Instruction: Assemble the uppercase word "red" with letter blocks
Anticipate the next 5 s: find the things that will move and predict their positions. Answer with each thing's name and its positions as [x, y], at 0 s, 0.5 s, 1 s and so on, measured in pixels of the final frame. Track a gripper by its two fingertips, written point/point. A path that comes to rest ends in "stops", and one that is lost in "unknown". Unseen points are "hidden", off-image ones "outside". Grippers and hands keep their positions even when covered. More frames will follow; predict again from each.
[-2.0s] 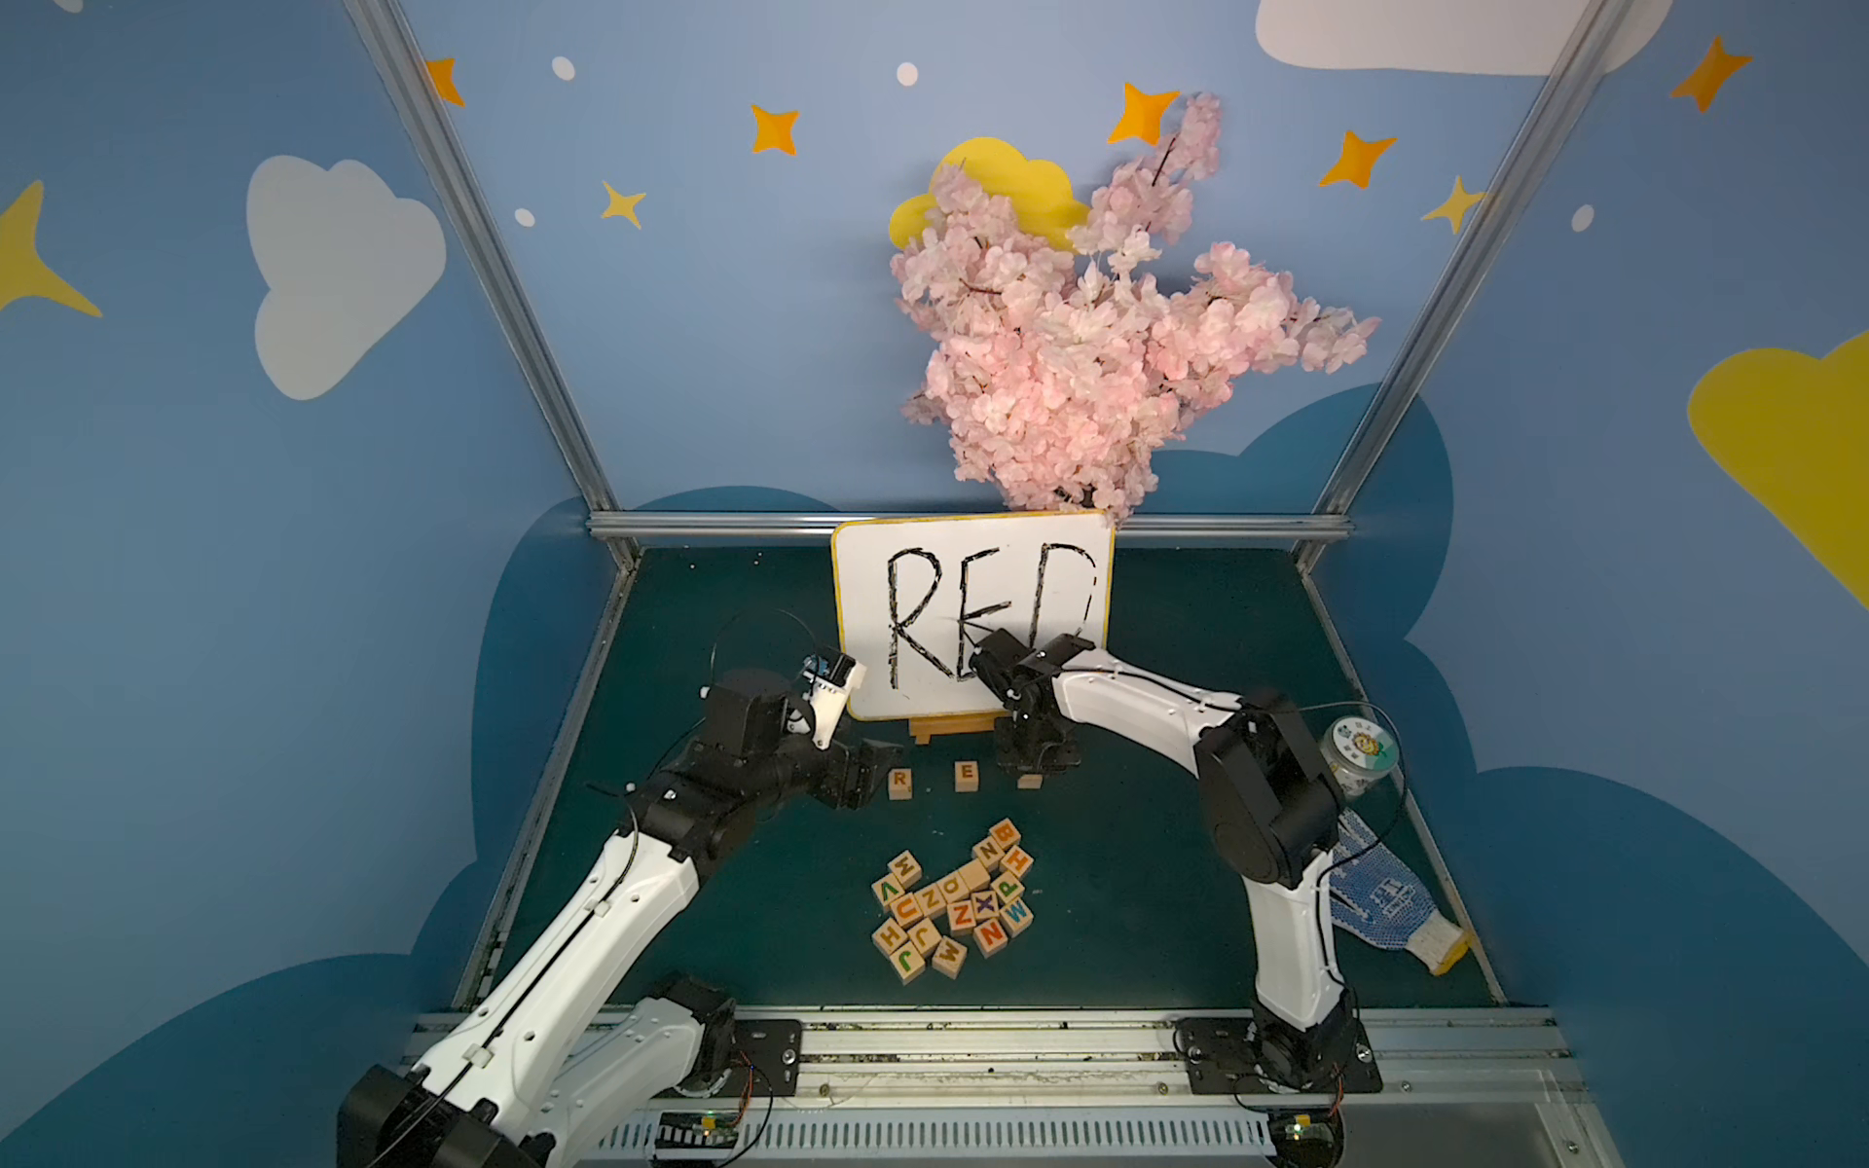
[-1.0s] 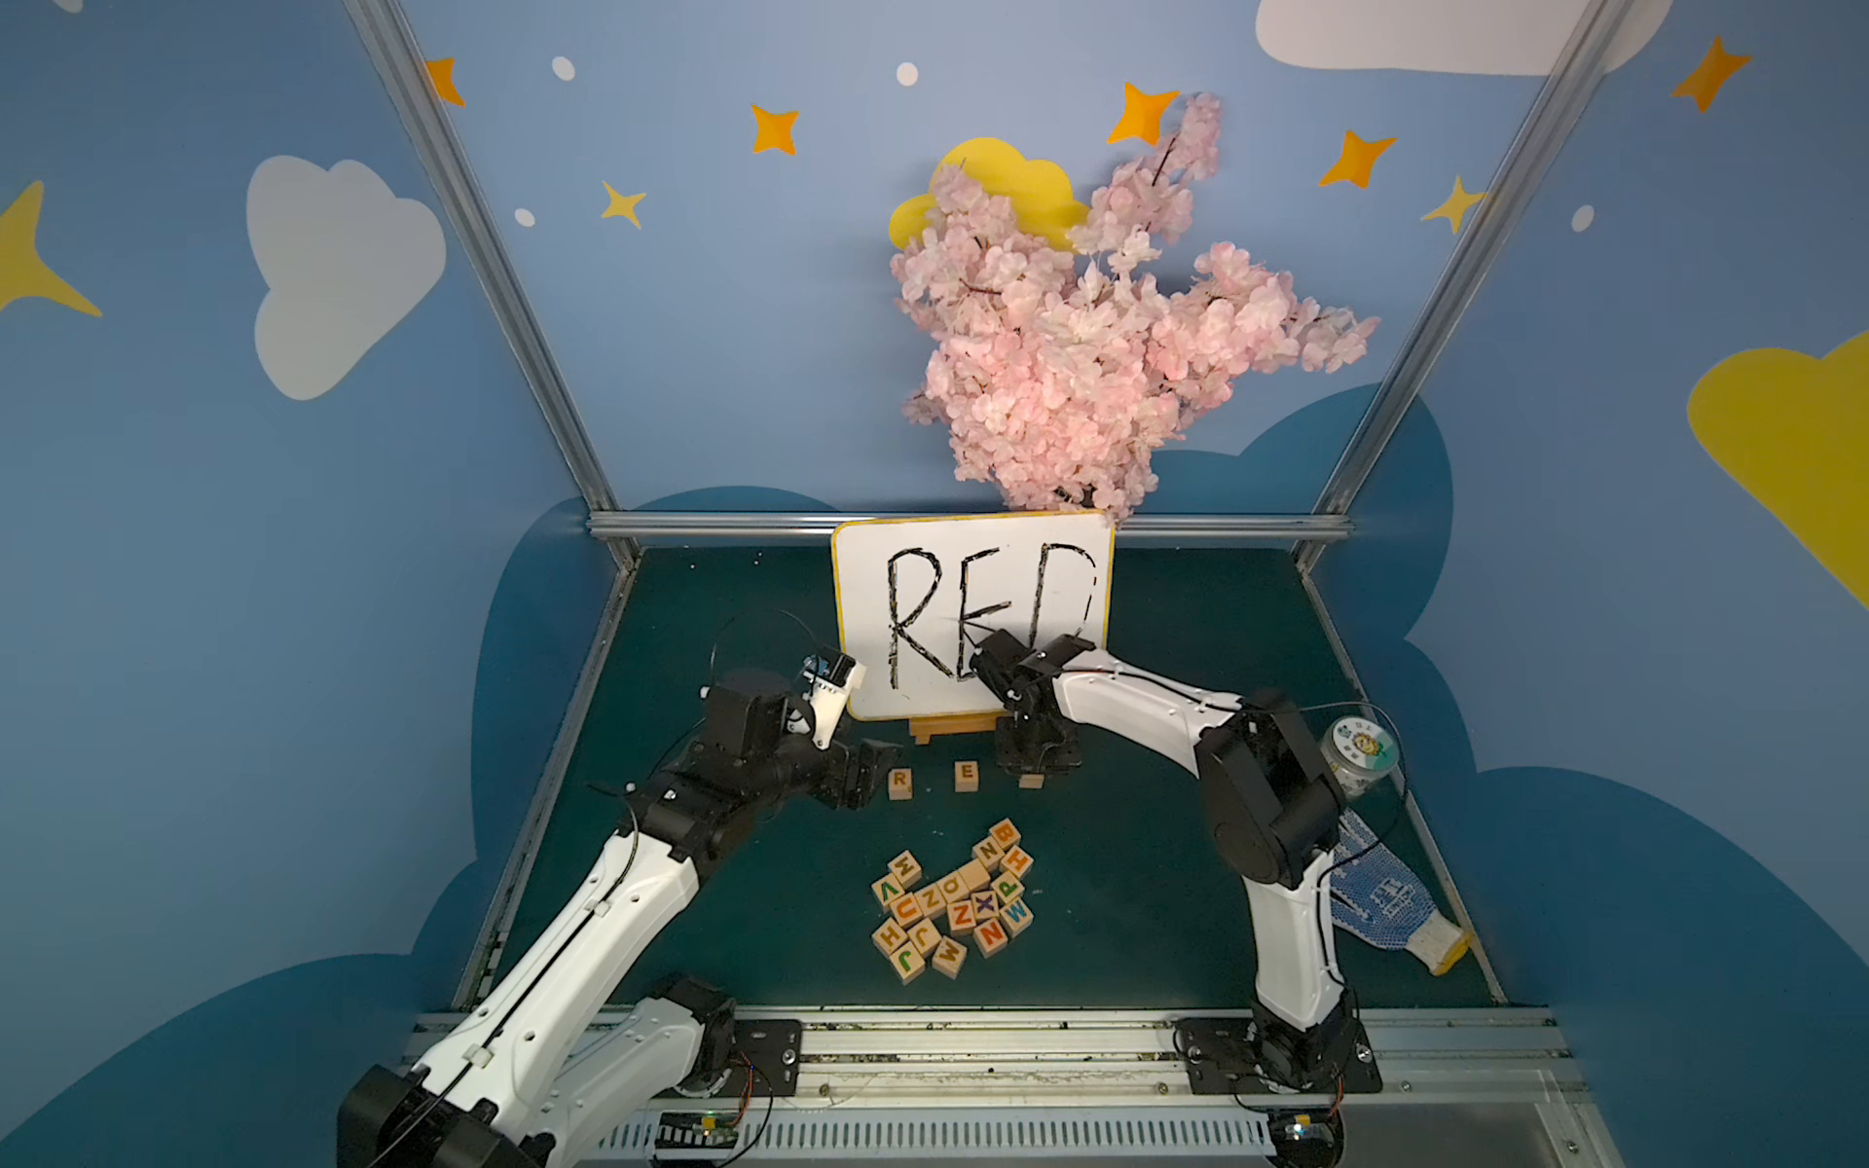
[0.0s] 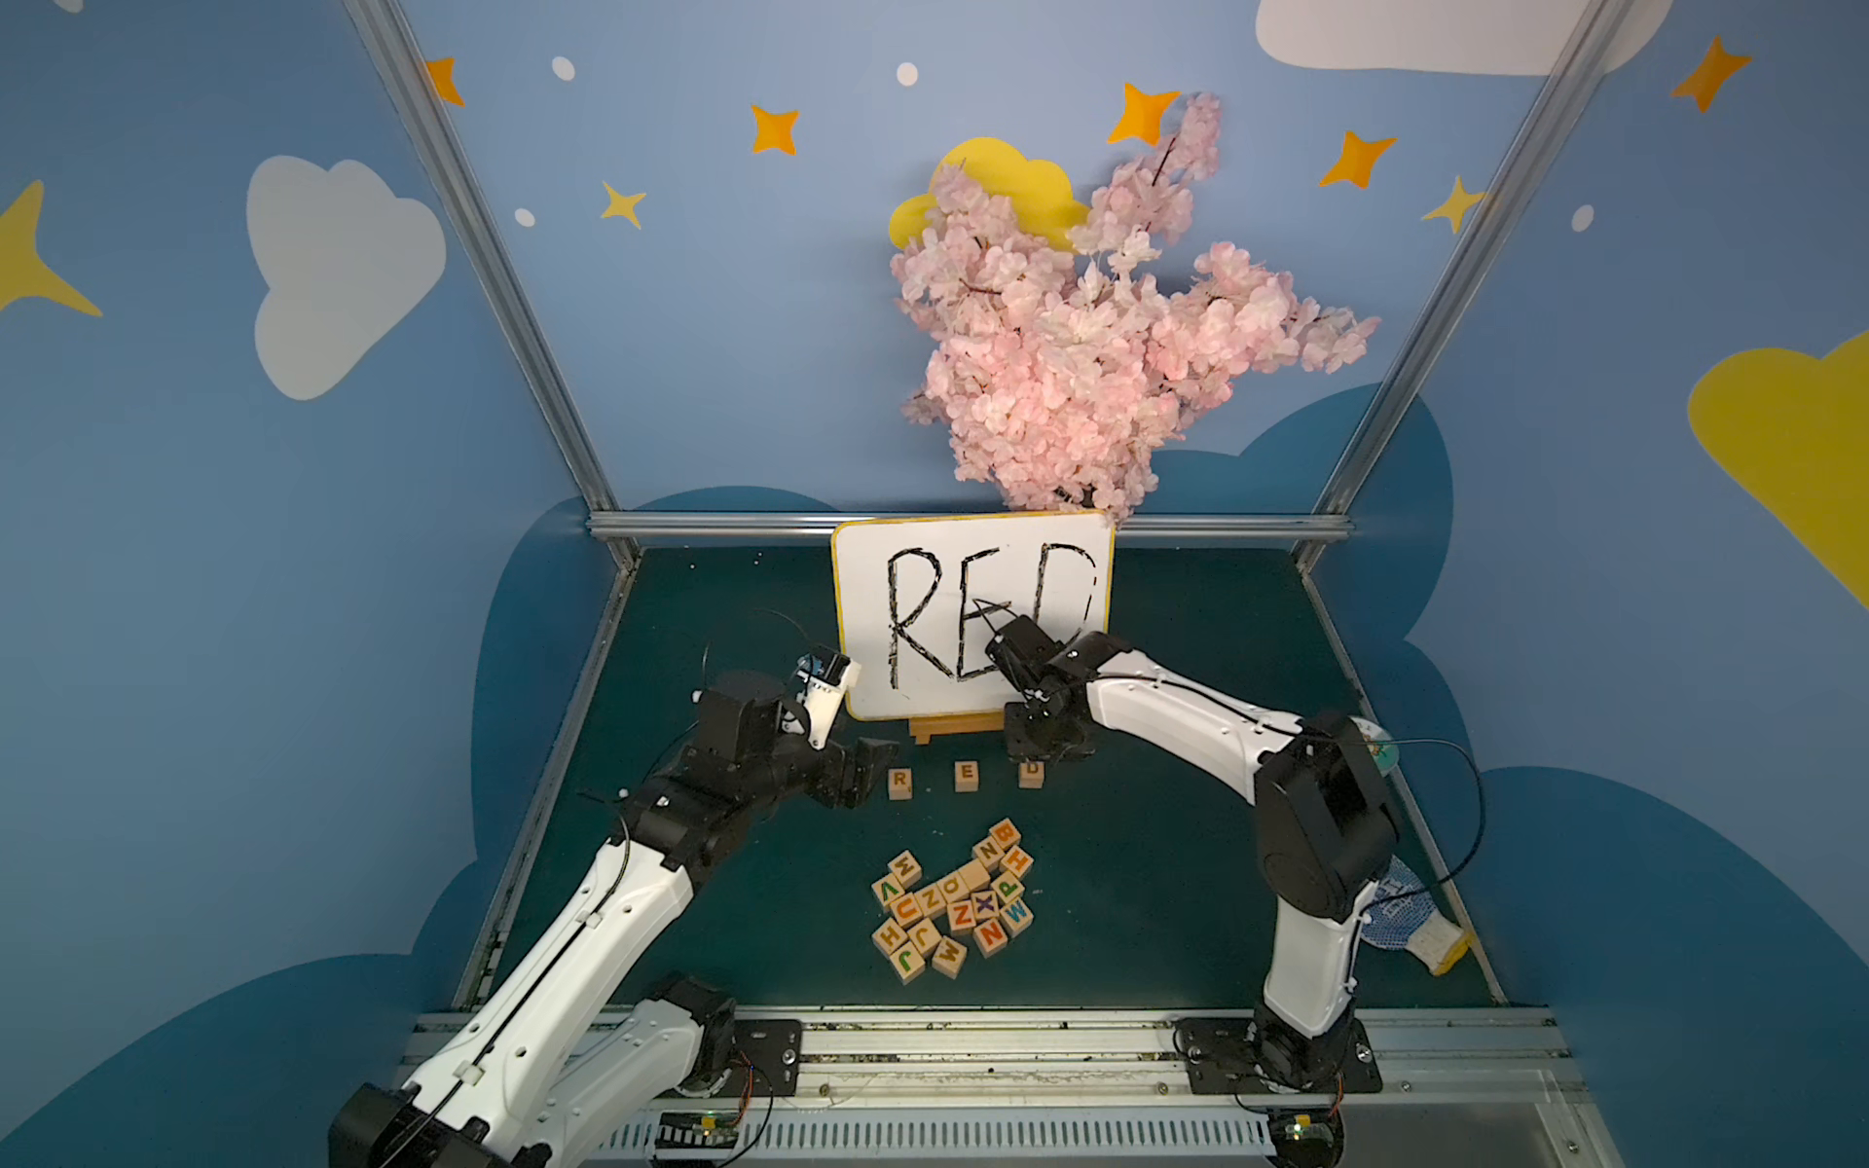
left gripper: [864, 797]/[867, 762] [863, 787]/[870, 748] [861, 777]/[873, 733] [845, 732]/[855, 682] [791, 723]/[788, 673] [755, 726]/[750, 680] [767, 748]/[765, 701] [787, 749]/[790, 702] stops
right gripper: [1010, 756]/[1063, 756] [1056, 738]/[1102, 742] [1104, 718]/[1145, 727] [1175, 723]/[1189, 682] [1223, 739]/[1237, 693] [1237, 763]/[1248, 716] [1229, 763]/[1237, 717] [1211, 756]/[1214, 710] [1192, 756]/[1193, 710] stops

